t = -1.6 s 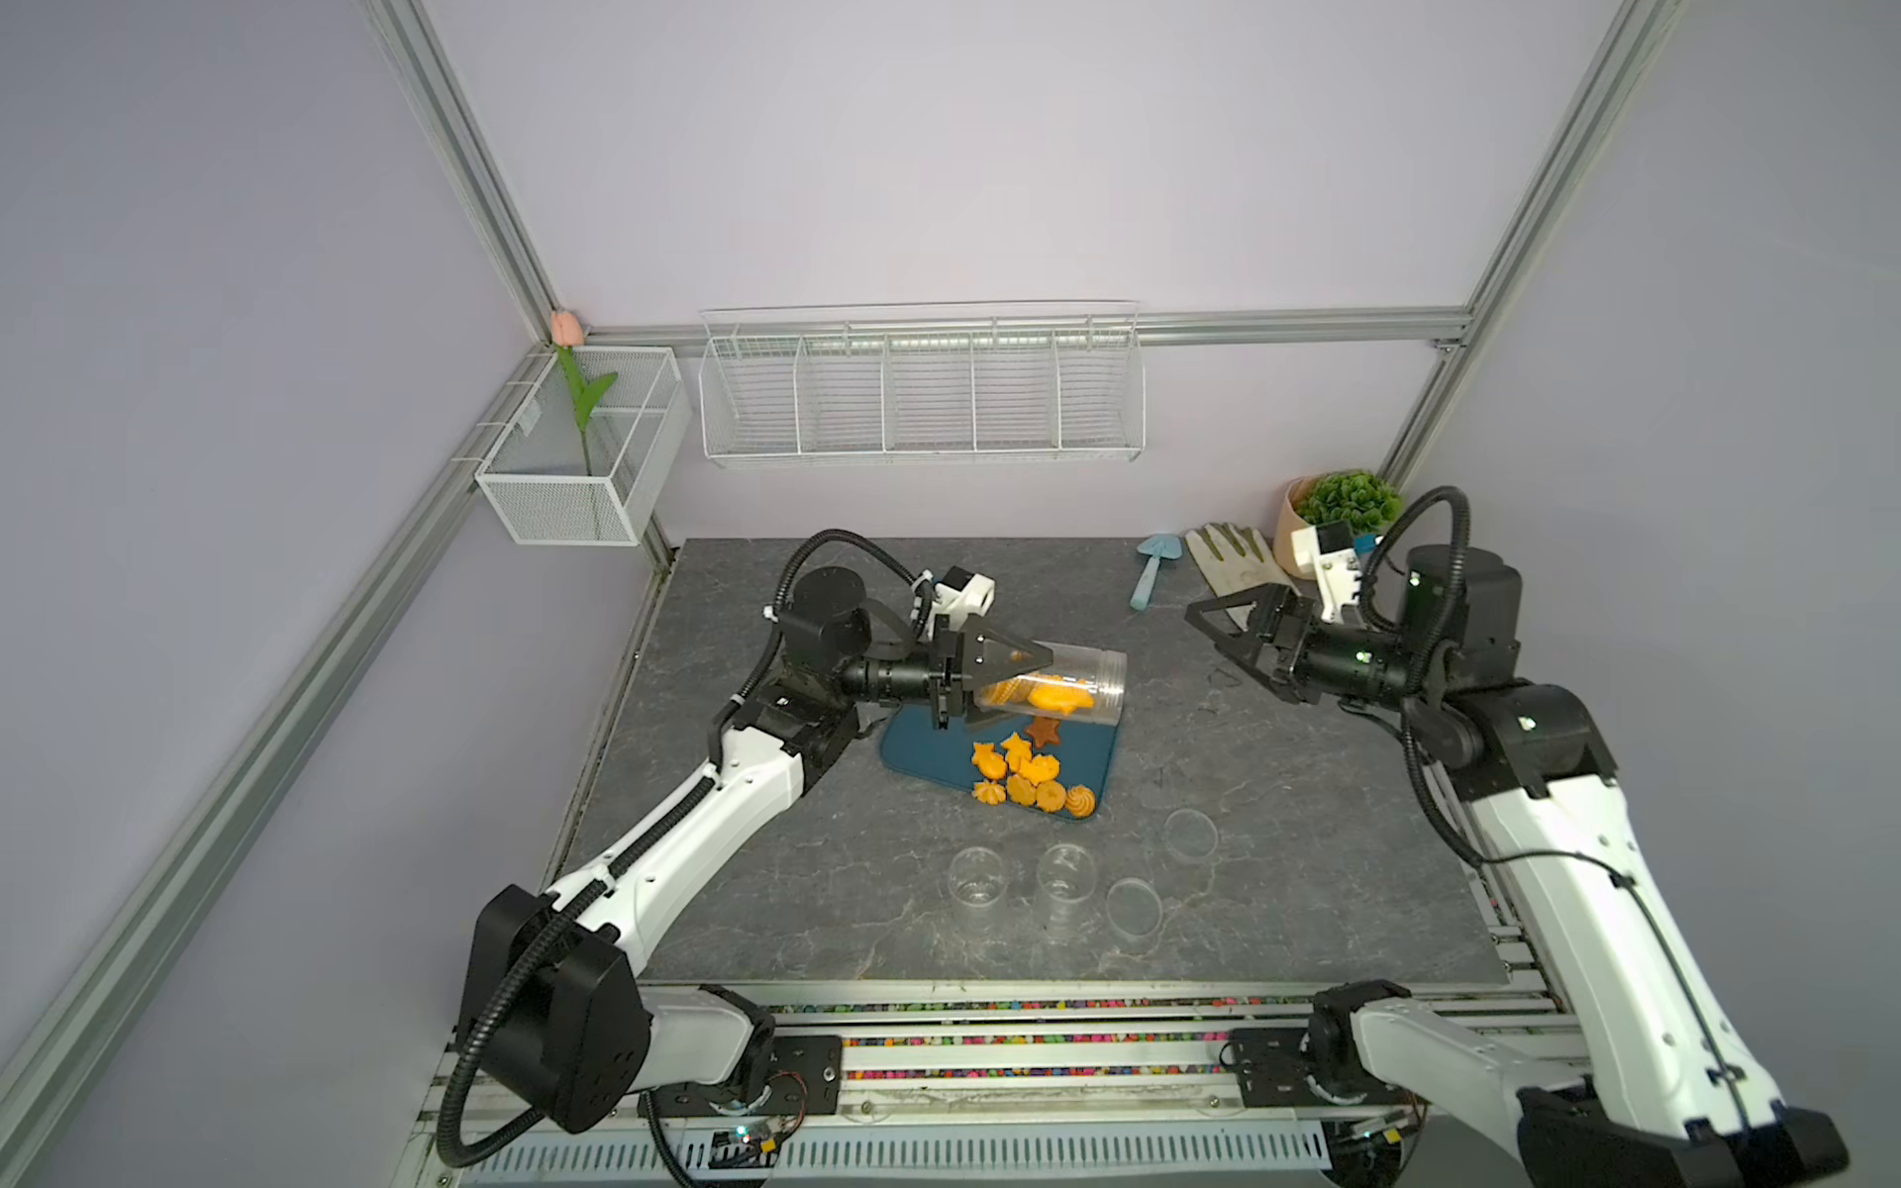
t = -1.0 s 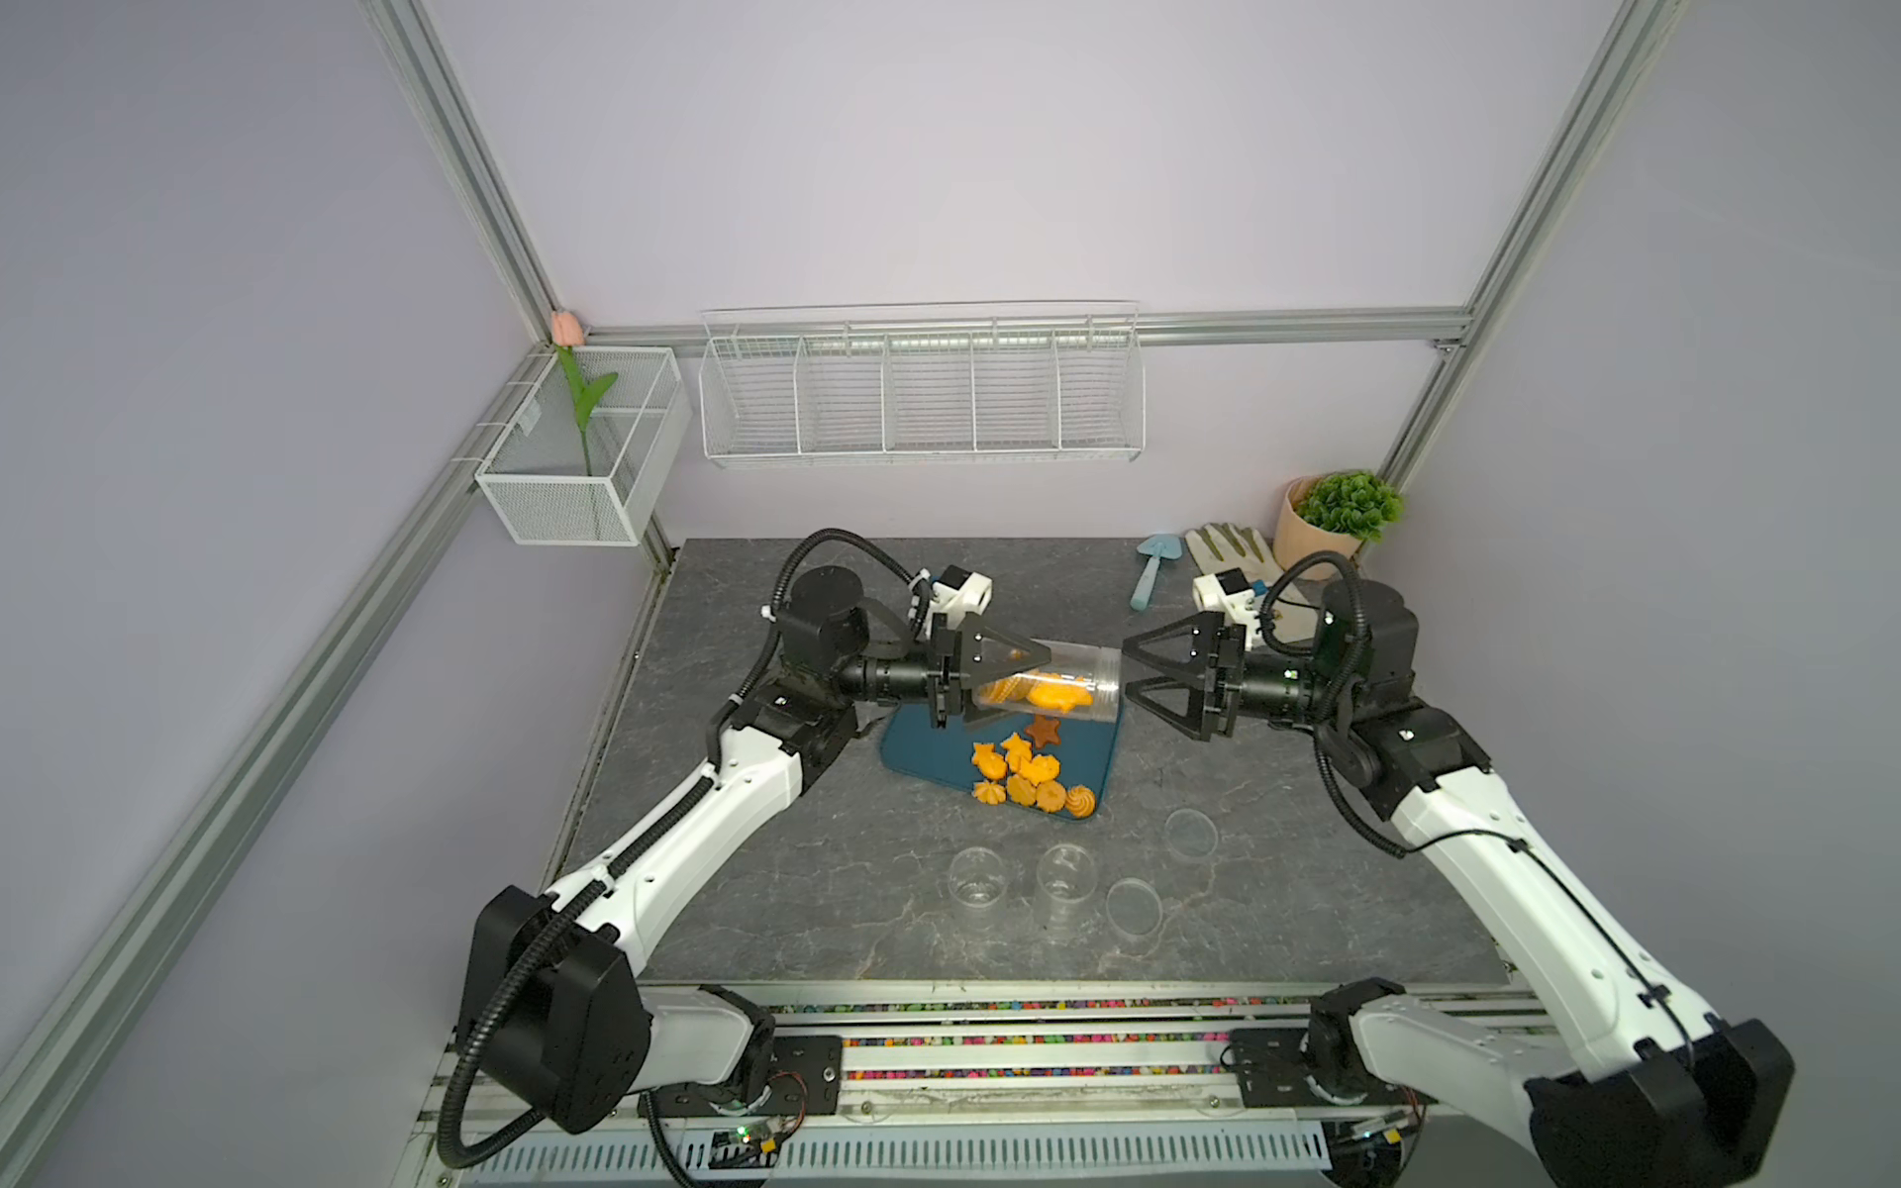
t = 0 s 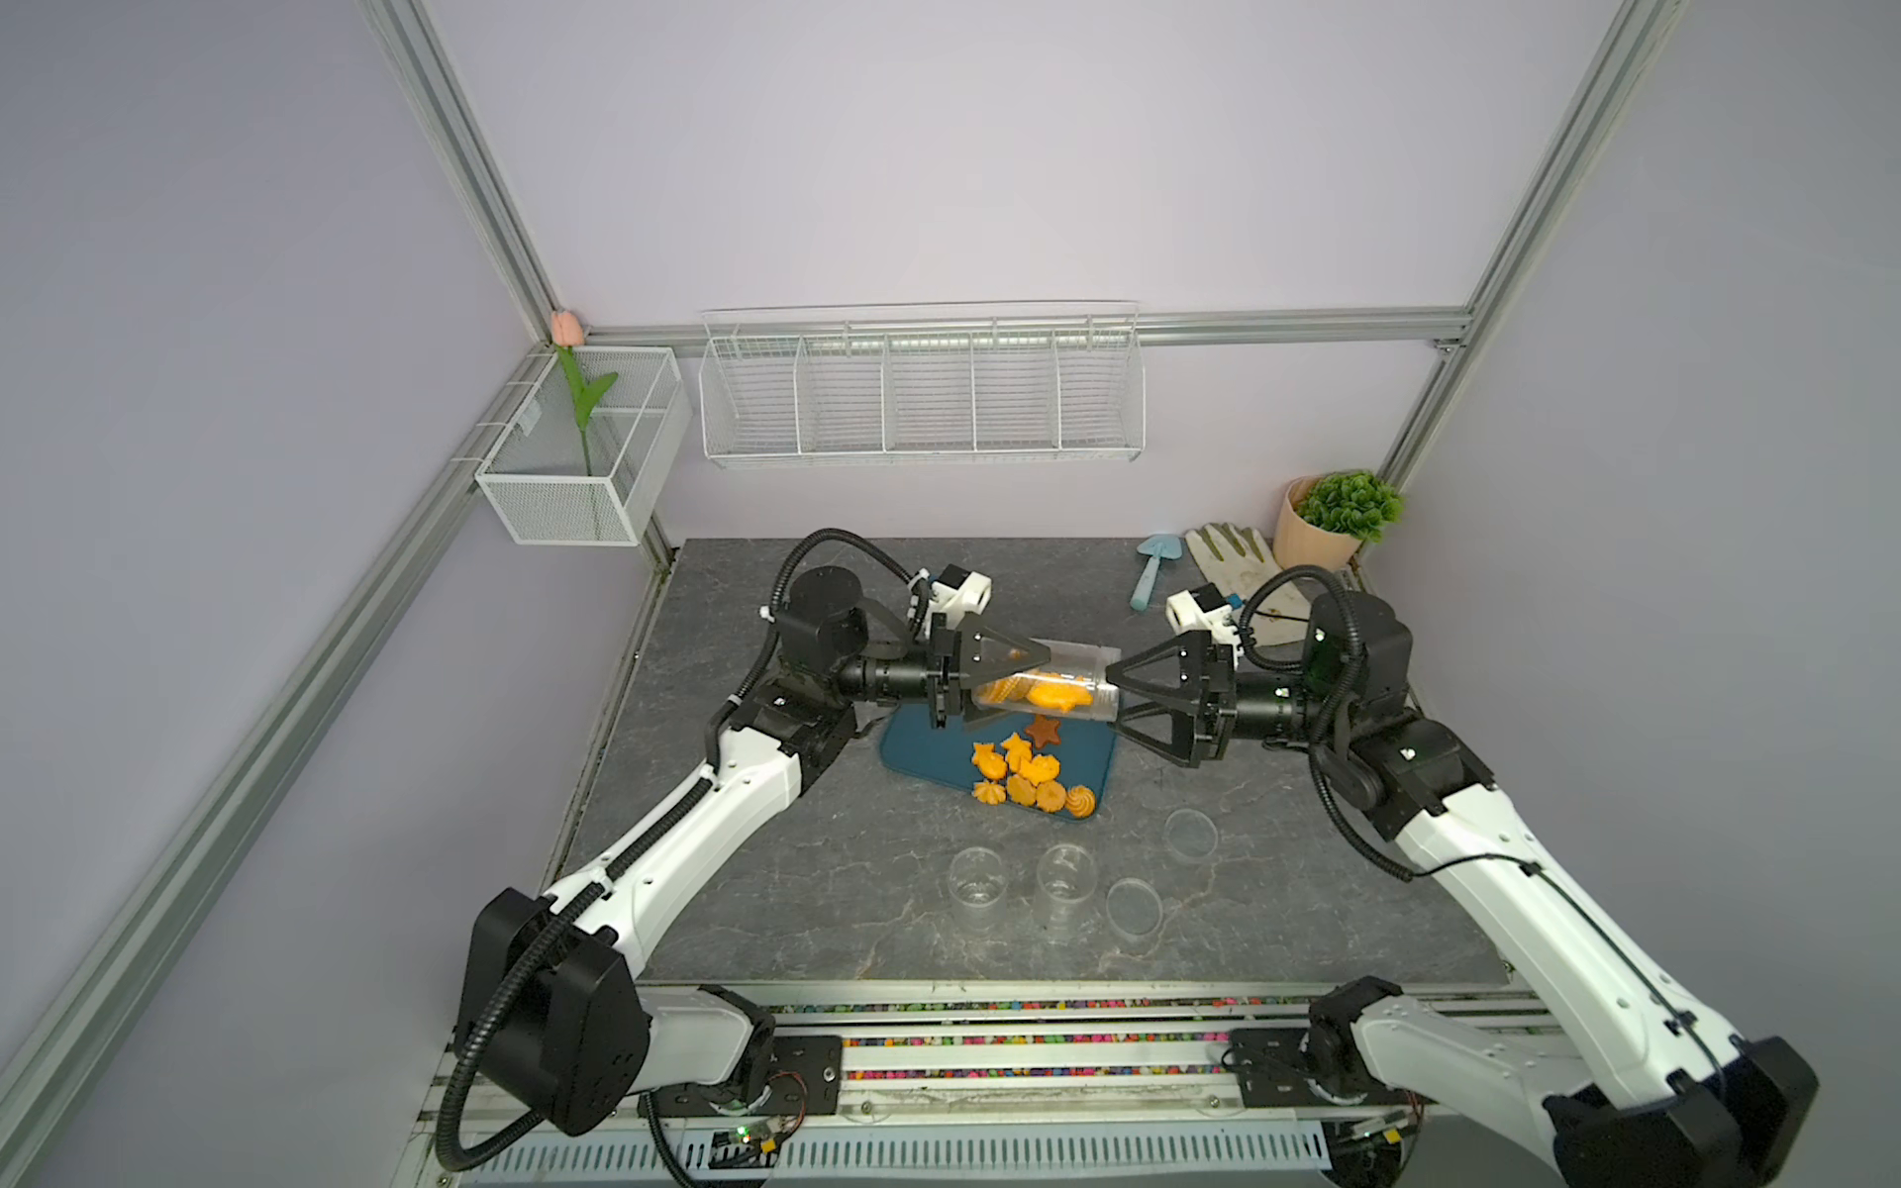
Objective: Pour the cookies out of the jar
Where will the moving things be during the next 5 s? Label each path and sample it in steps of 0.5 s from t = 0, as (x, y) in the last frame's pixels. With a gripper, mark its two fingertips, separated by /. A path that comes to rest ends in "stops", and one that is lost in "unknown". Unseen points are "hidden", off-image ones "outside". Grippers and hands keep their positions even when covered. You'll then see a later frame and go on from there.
robot's right gripper: (1105, 676)/(1106, 722) (1098, 681)/(1100, 713) (1099, 688)/(1100, 710) (1099, 713)/(1108, 695) (1126, 730)/(1136, 704) (1133, 716)/(1163, 664) (1122, 643)/(1136, 660) (1085, 664)/(1094, 690) (1093, 693)/(1097, 714) (1097, 687)/(1102, 710) (1096, 676)/(1099, 698)

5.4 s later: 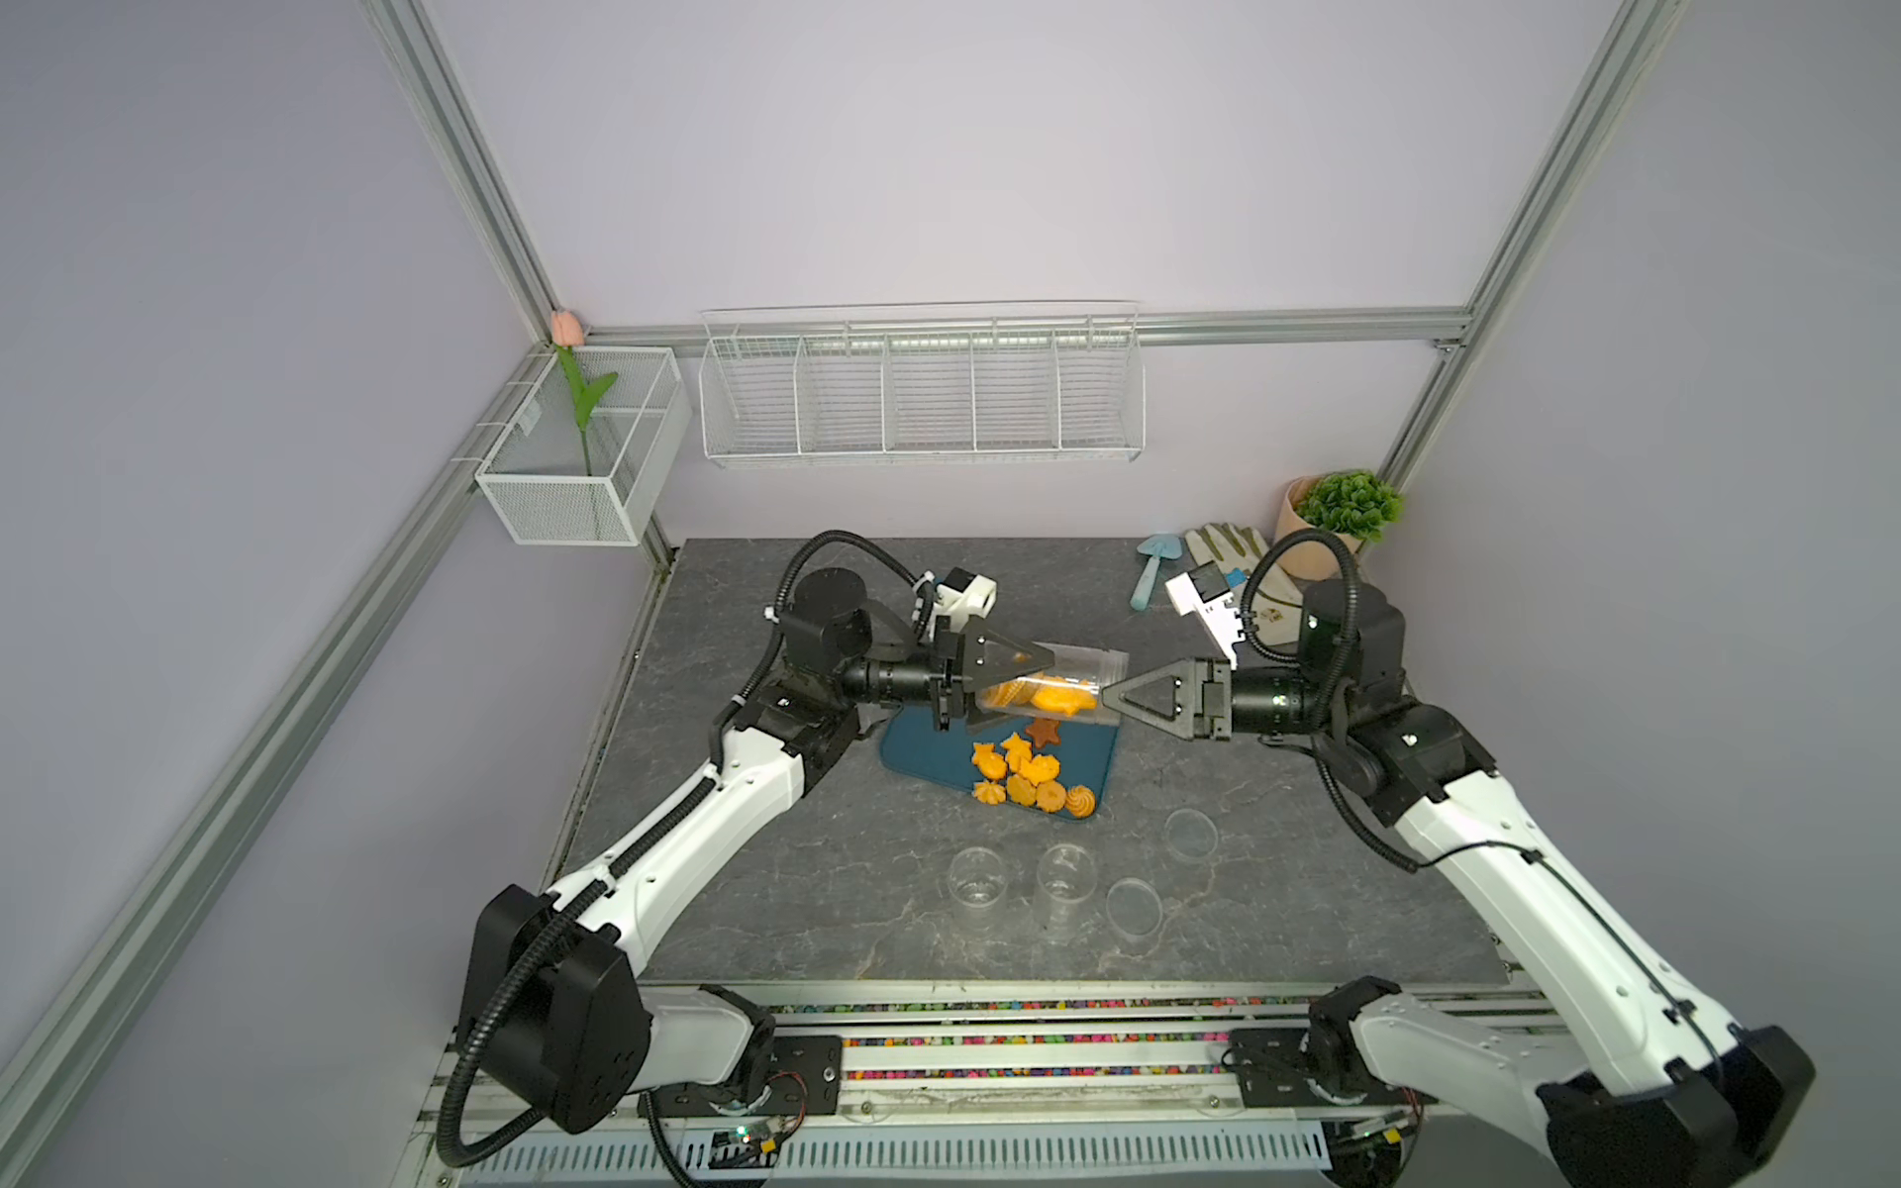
clear jar lid: (1120, 689) (1129, 698) (1128, 694) (1115, 677) (1117, 670) (1117, 668) (1117, 665) (1117, 665) (1120, 663) (1139, 677) (1165, 702)
robot's right gripper: (1103, 696)/(1108, 695) (1113, 726)/(1125, 683) (1148, 725)/(1167, 682) (1153, 688)/(1190, 648) (1123, 639)/(1136, 669) (1107, 632)/(1112, 663) (1115, 624)/(1119, 657) (1100, 651)/(1103, 682) (1101, 656)/(1103, 678) (1119, 680)/(1125, 680) (1142, 712)/(1168, 702)

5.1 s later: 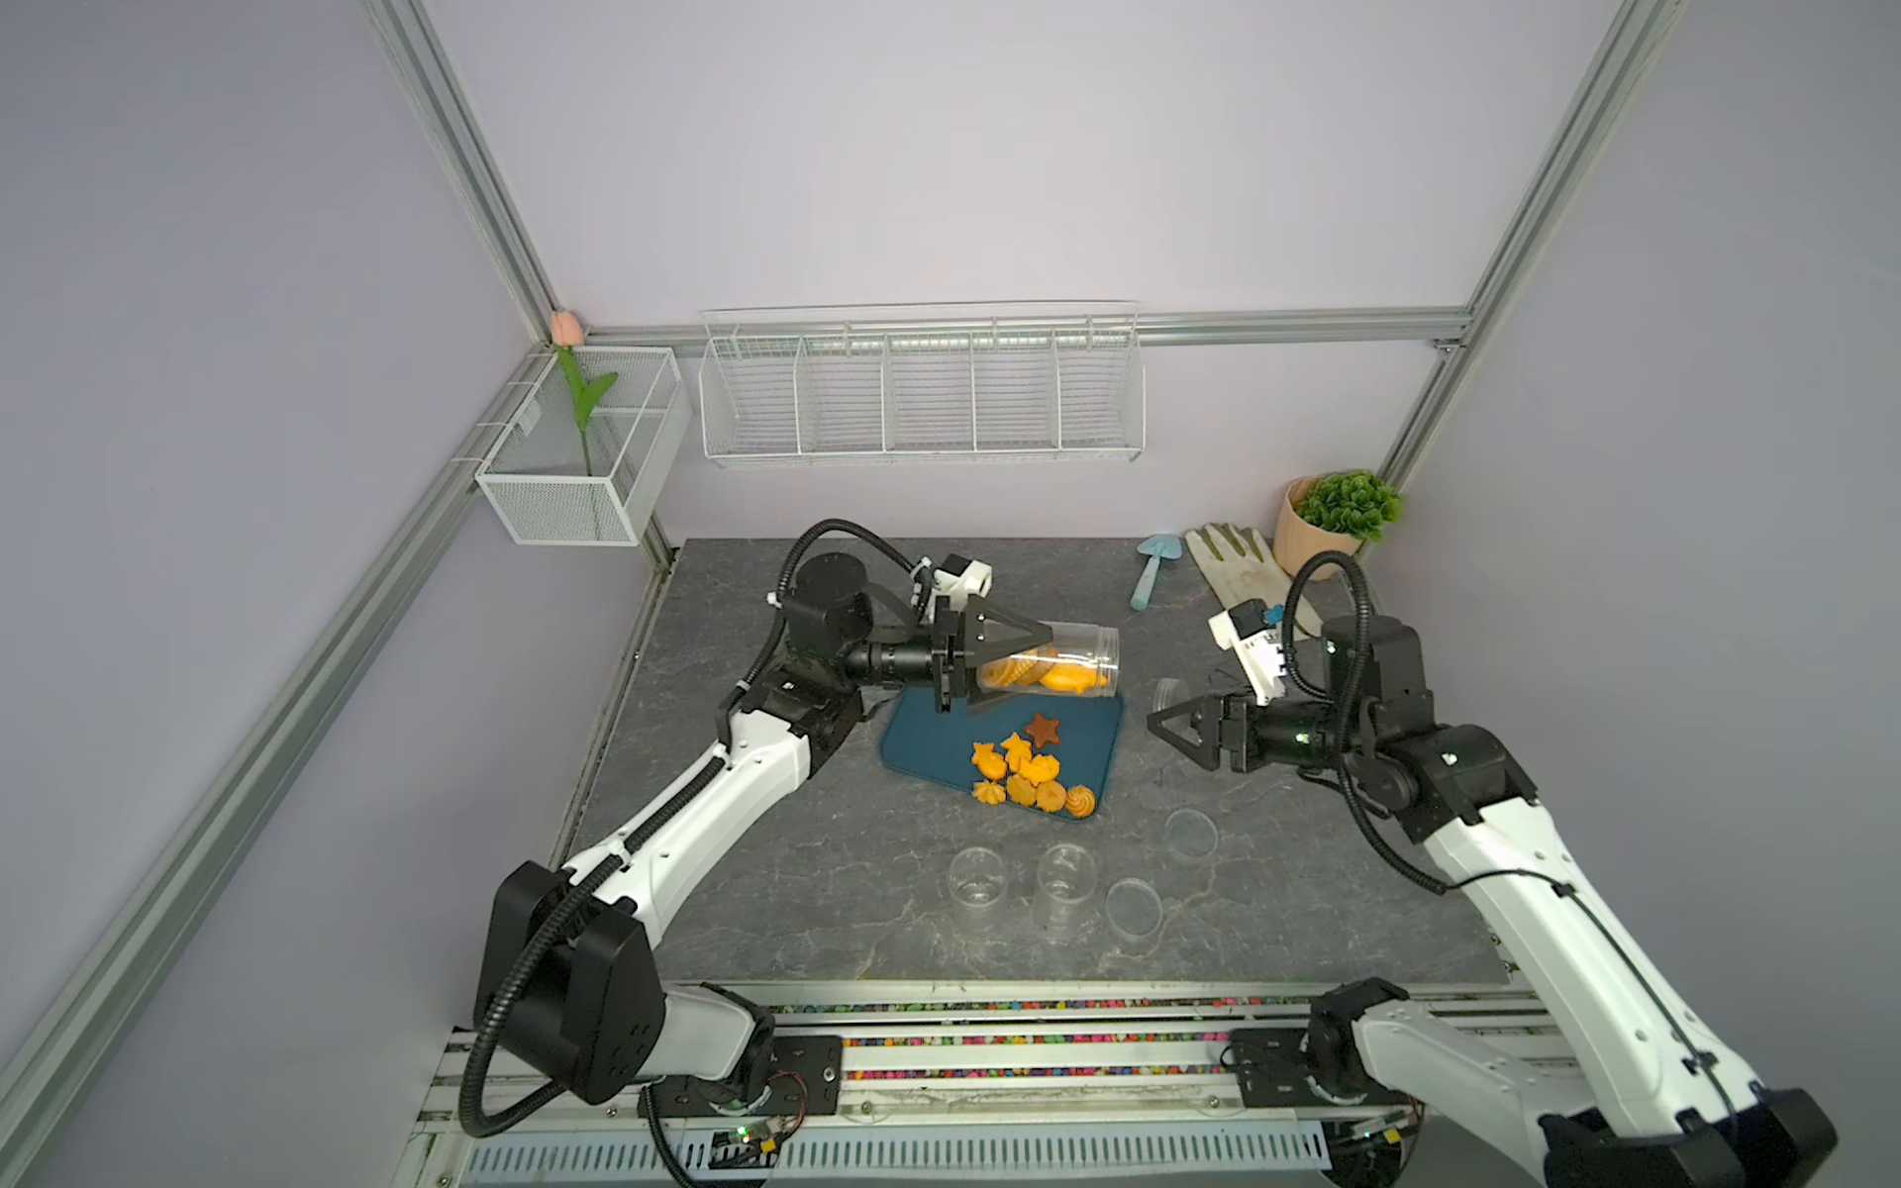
clear plastic jar: (1049, 659) (1047, 661) (1045, 663) (1043, 665) (1043, 665) (1043, 665) (1046, 663) (1051, 659) (1042, 672) (1030, 685) (993, 693)
clear jar lid: (1170, 707) (1178, 729) (1183, 744) stops
orange cookies: (1046, 674) (1044, 676) (1042, 678) (1040, 682) (1040, 683) (1040, 683) (1044, 680) (1049, 677) (1039, 688) (1028, 700) (993, 708)
robot's left gripper: (1044, 679)/(1049, 641) (1043, 678)/(1048, 640) (1041, 681)/(1046, 644) (1040, 685)/(1045, 647) (1040, 685)/(1045, 647) (1040, 685)/(1045, 647) (1042, 685)/(1047, 647) (1048, 681)/(1050, 645) (1042, 684)/(1041, 648) (1031, 705)/(1031, 671) (1002, 716)/(999, 681)
robot's right gripper: (1149, 721)/(1179, 715) (1163, 746)/(1208, 753) (1166, 744)/(1212, 747) (1166, 755)/(1214, 756) (1158, 757)/(1217, 758) (1152, 758)/(1218, 759) (1150, 748)/(1214, 751) (1163, 685)/(1231, 692) (1155, 680)/(1215, 693) (1154, 705)/(1210, 721) (1153, 715)/(1209, 731)

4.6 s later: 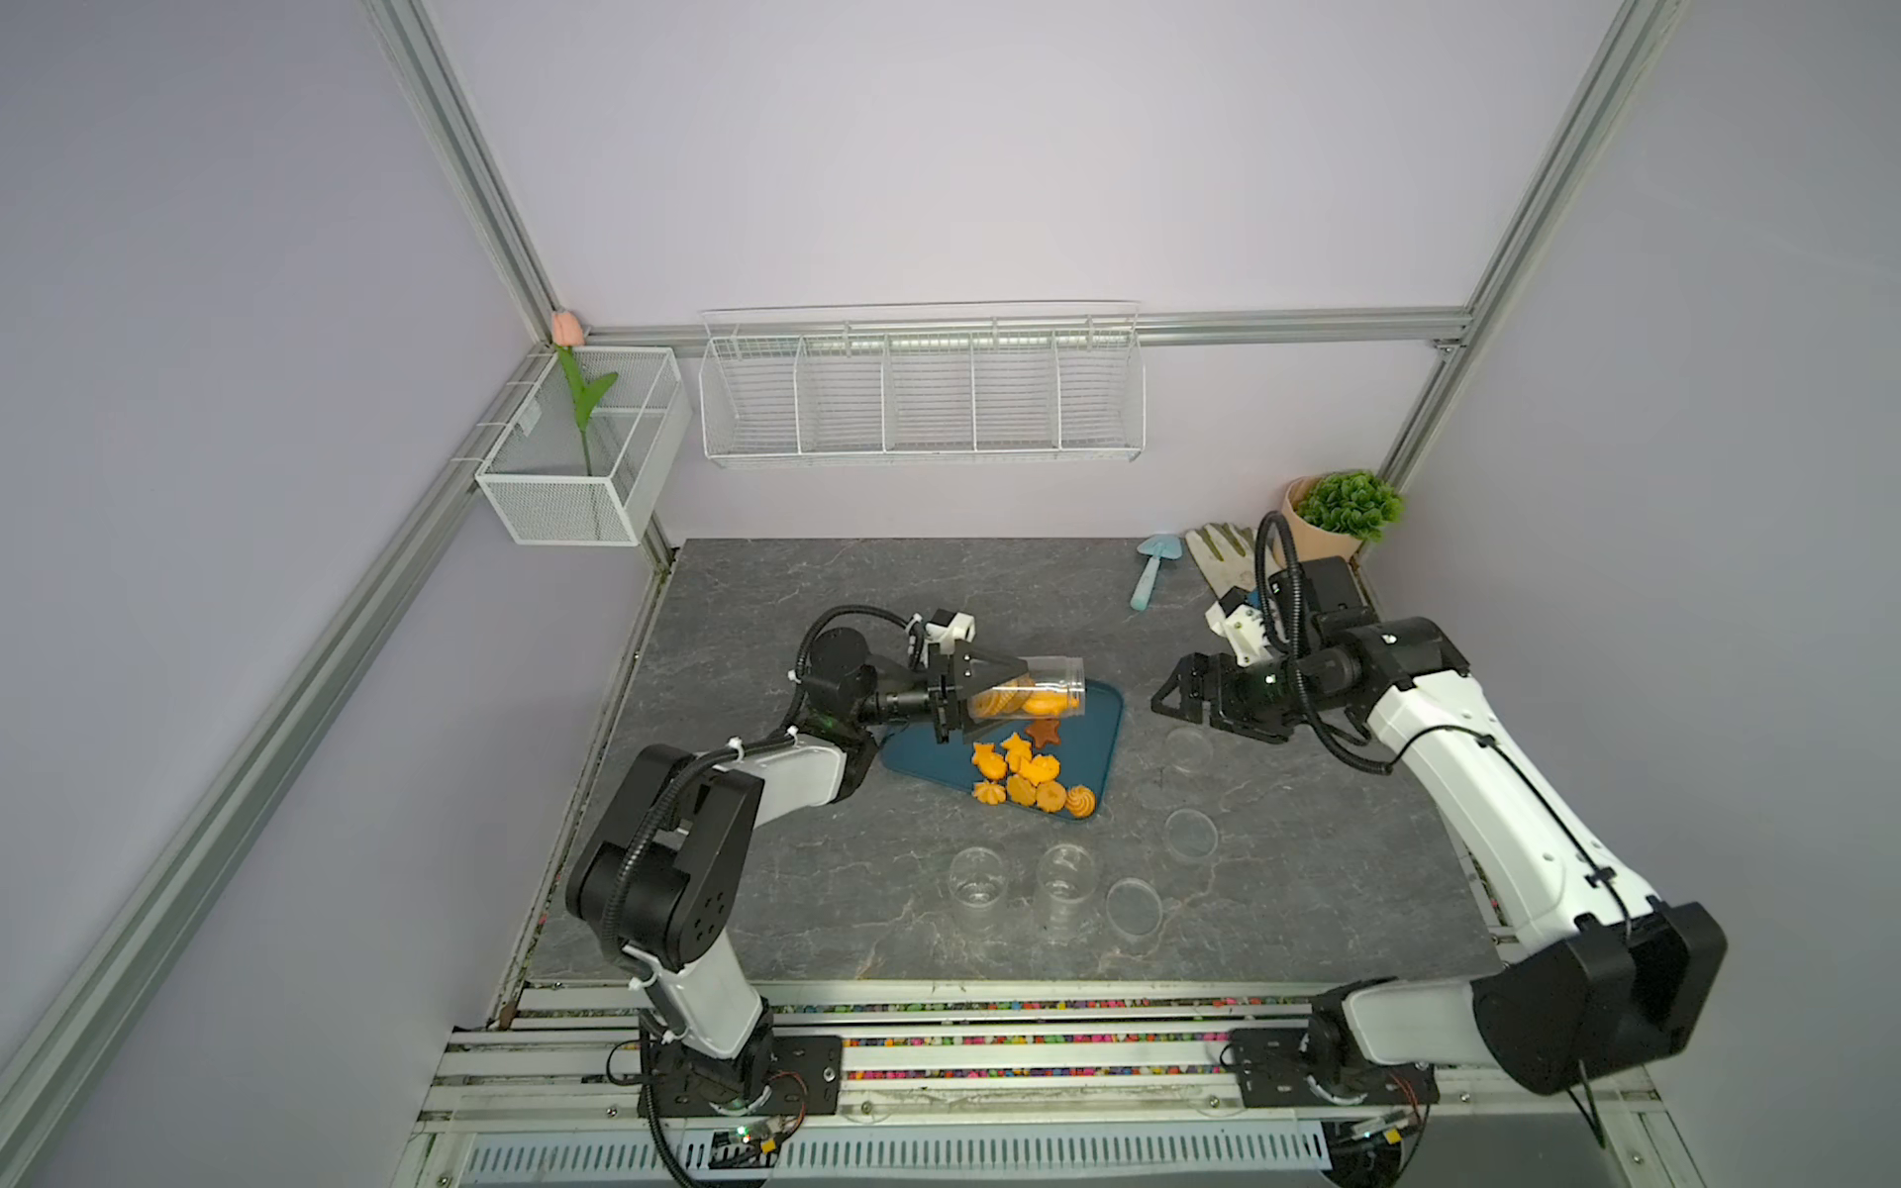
clear plastic jar: (1025, 689) (985, 694) (953, 701) (949, 714) stops
orange cookies: (1025, 704) (985, 709) (952, 715) (947, 729) (942, 742) (934, 741) (930, 738) (932, 729) (939, 731) stops
robot's left gripper: (1026, 708)/(1026, 674) (993, 716)/(990, 681) (954, 730)/(950, 693) (947, 748)/(946, 711) (941, 752)/(946, 713) (932, 750)/(946, 714) (926, 746)/(943, 711) stops
robot's right gripper: (1154, 705)/(1210, 721) (1154, 718)/(1210, 734) (1157, 715)/(1213, 733) (1152, 717)/(1207, 735) (1131, 716)/(1184, 733) (1126, 719)/(1179, 734) (1122, 728)/(1176, 743) stops

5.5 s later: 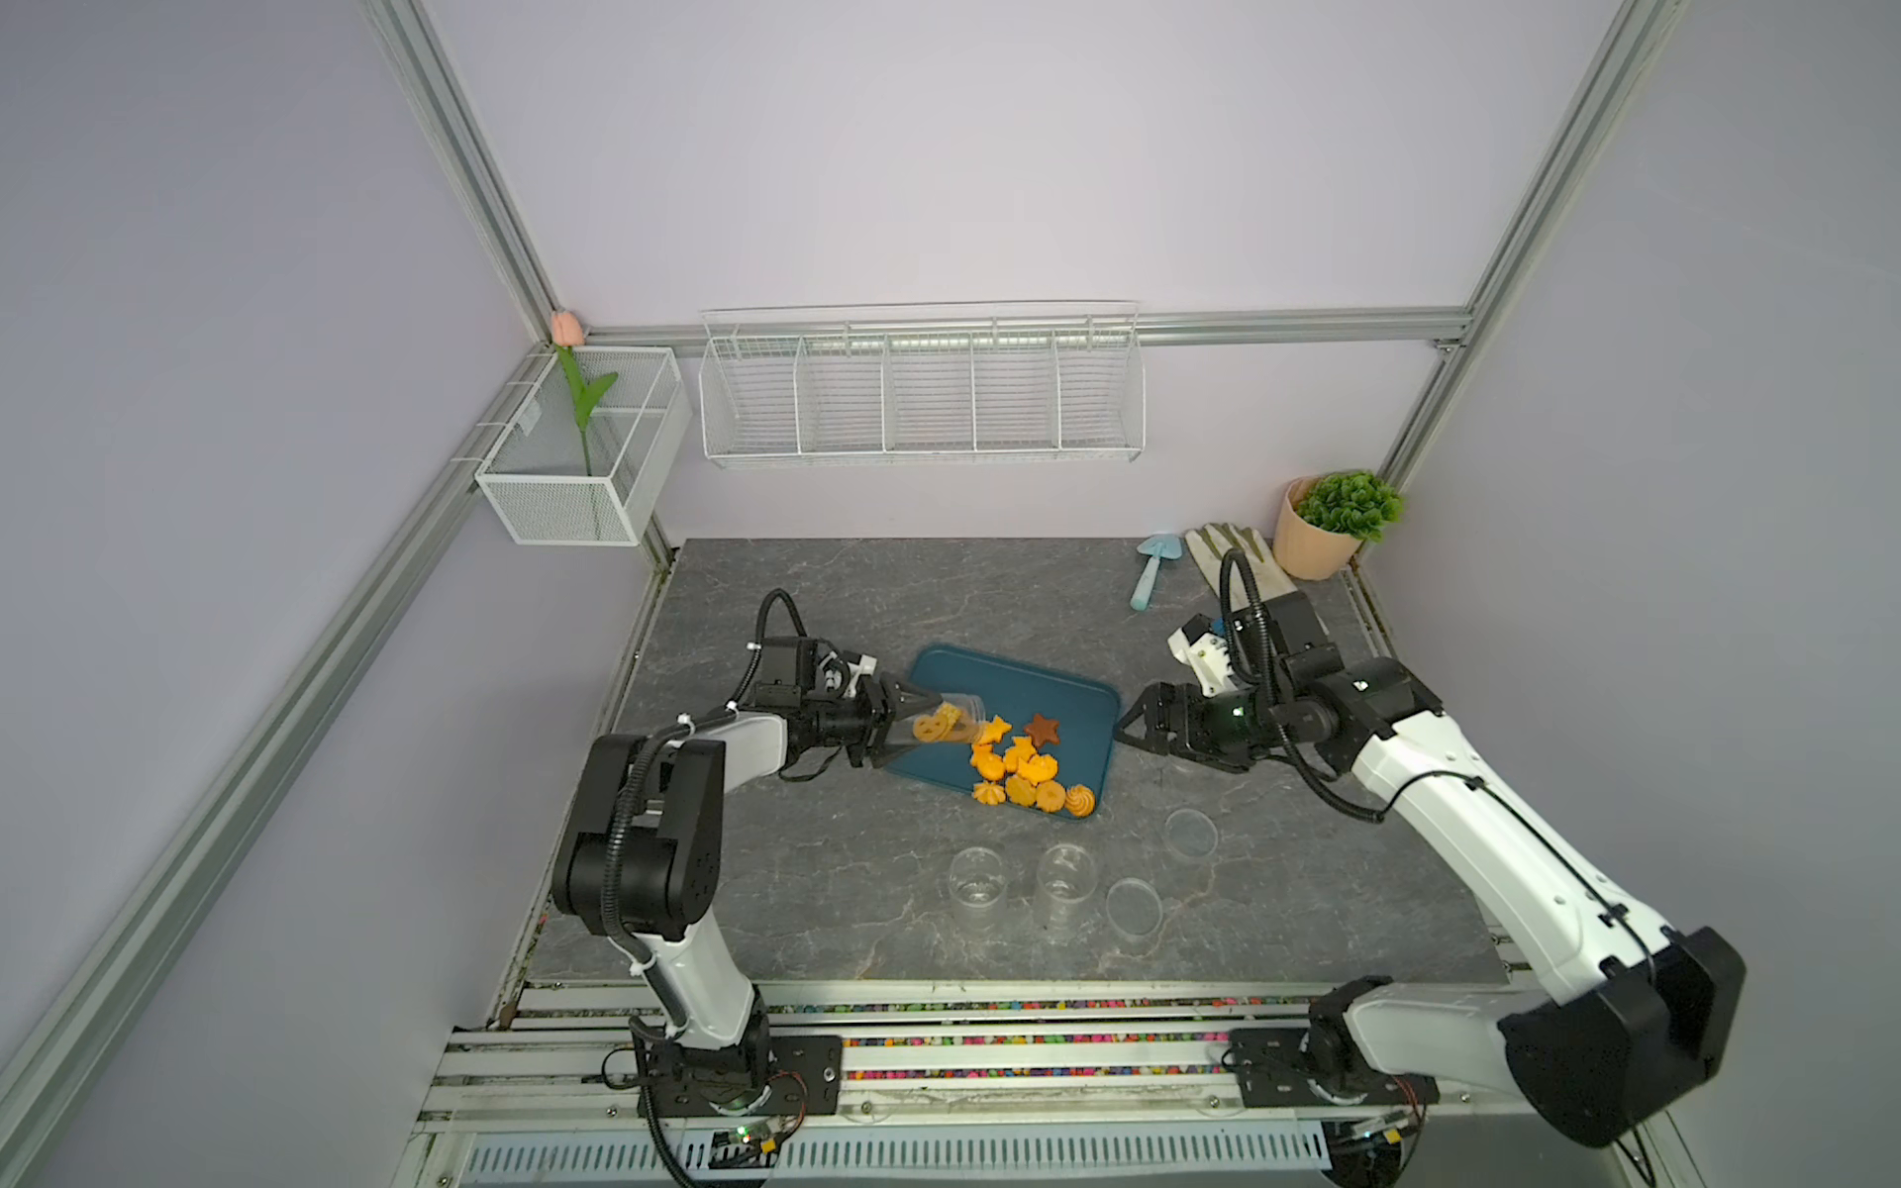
clear plastic jar: (936, 719) (930, 719) (924, 713) (921, 725) (912, 718) (911, 709) (914, 681) (917, 639) (946, 602) (989, 587) (1019, 590)
robot's left gripper: (926, 737)/(941, 702) (920, 736)/(937, 702) (907, 729)/(929, 698) (897, 738)/(927, 712) (890, 737)/(926, 715) (889, 714)/(916, 685) (891, 713)/(918, 683) (891, 650)/(915, 620) (932, 615)/(948, 581) (983, 598)/(988, 561) (1020, 613)/(1021, 576)
robot's right gripper: (1115, 734)/(1169, 748) (1114, 734)/(1168, 749) (1114, 736)/(1168, 750) (1109, 738)/(1163, 753) (1105, 739)/(1159, 753) (1104, 741)/(1158, 754) (1104, 741)/(1158, 755) (1104, 700)/(1157, 713) (1128, 619)/(1174, 641) (1135, 582)/(1162, 615) (1130, 562)/(1138, 598)

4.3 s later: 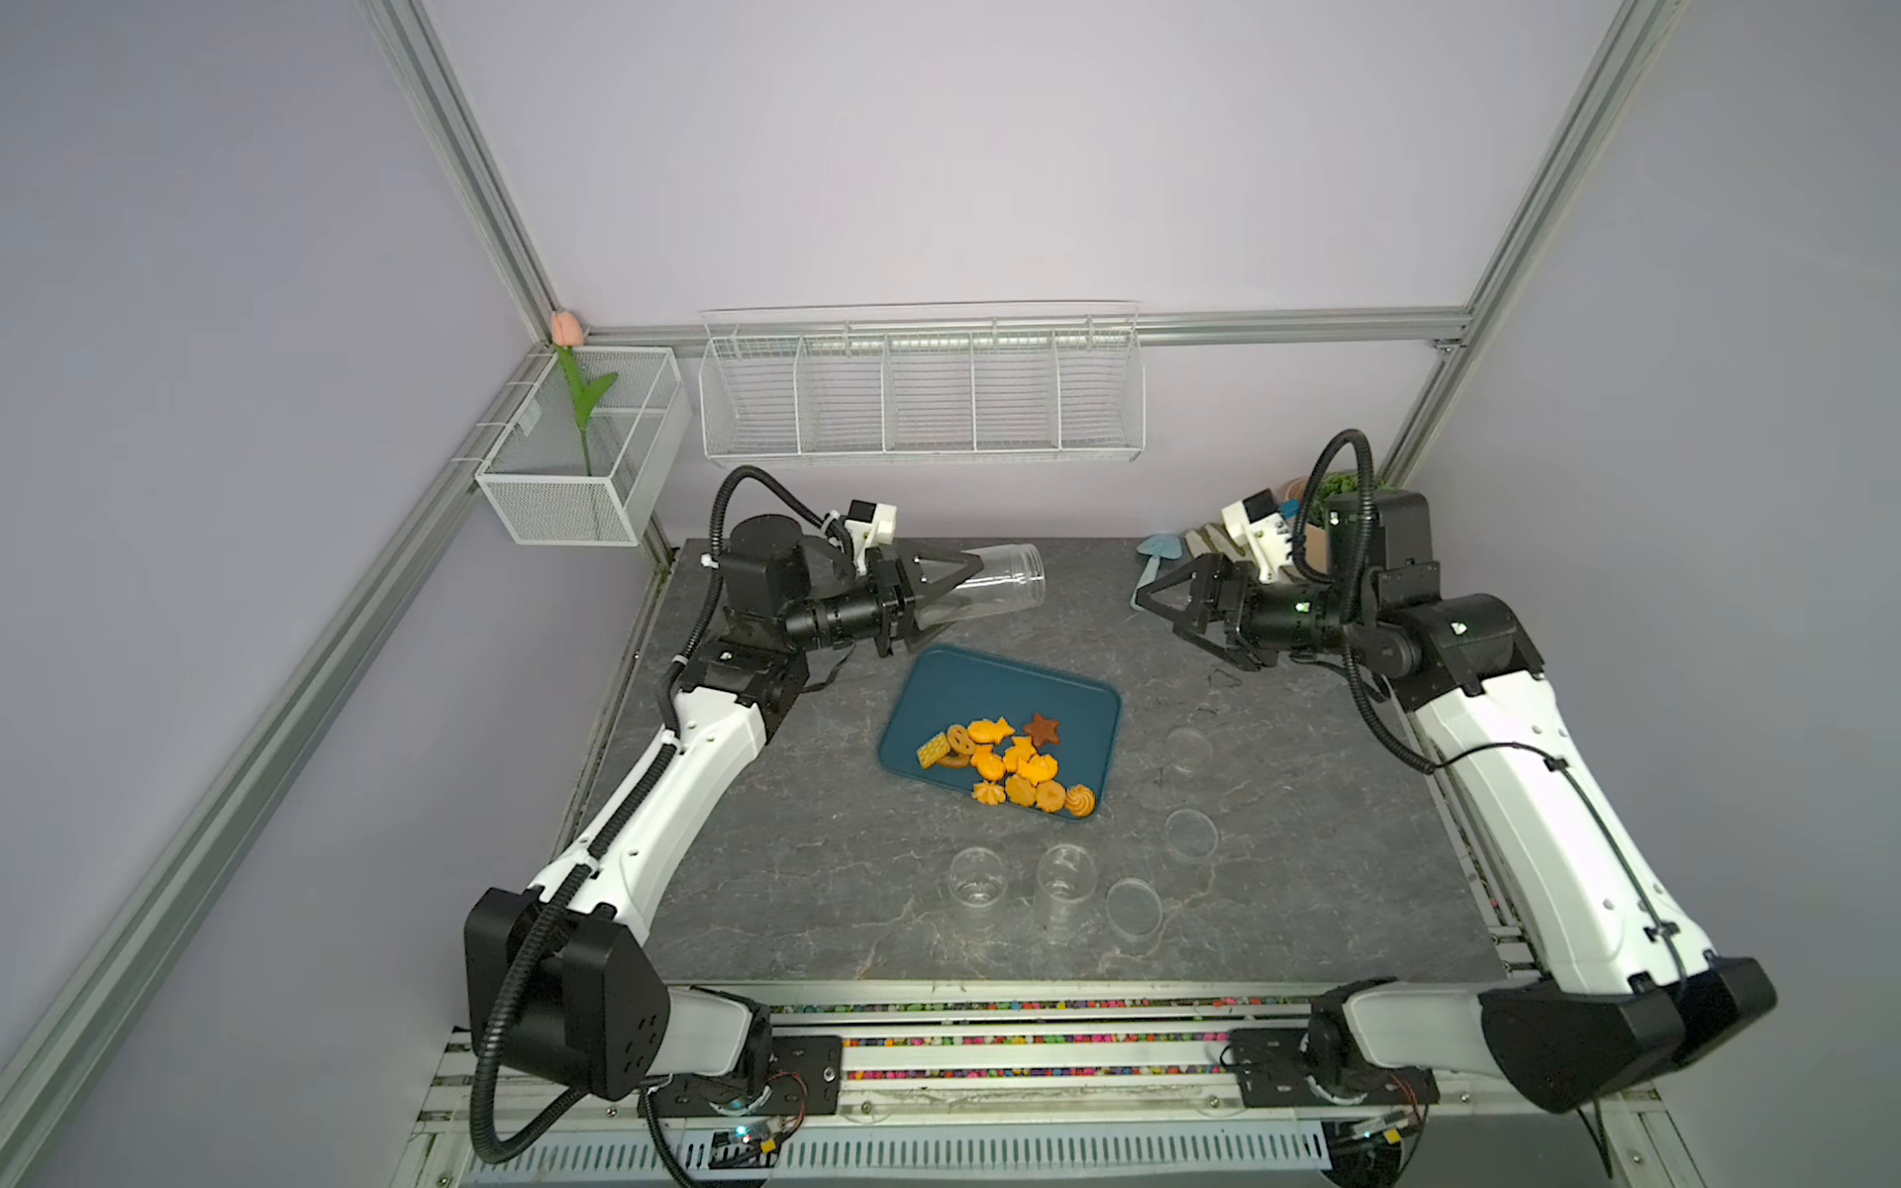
clear plastic jar: (977, 585) (1007, 589) (1037, 593) (1054, 600) (1066, 612) (1066, 612) (1066, 615) (1066, 621) (1066, 622) (1070, 627) (1088, 642)
robot's left gripper: (971, 603)/(980, 567) (1003, 606)/(1005, 569) (1036, 614)/(1037, 577) (1056, 620)/(1057, 583) (1066, 632)/(1067, 596) (1066, 631)/(1067, 596) (1065, 636)/(1067, 601) (1066, 641)/(1069, 606) (1066, 643)/(1069, 605) (1062, 655)/(1071, 603) (939, 626)/(959, 570)
robot's right gripper: (1137, 596)/(1174, 627) (1130, 565)/(1142, 600) (1121, 567)/(1126, 602) (1096, 580)/(1099, 614) (1091, 578)/(1091, 616) (1090, 584)/(1090, 616) (1085, 594)/(1085, 623) (1078, 607)/(1077, 640) (1076, 611)/(1075, 641) (1076, 617)/(1075, 645) (1099, 621)/(1100, 651)

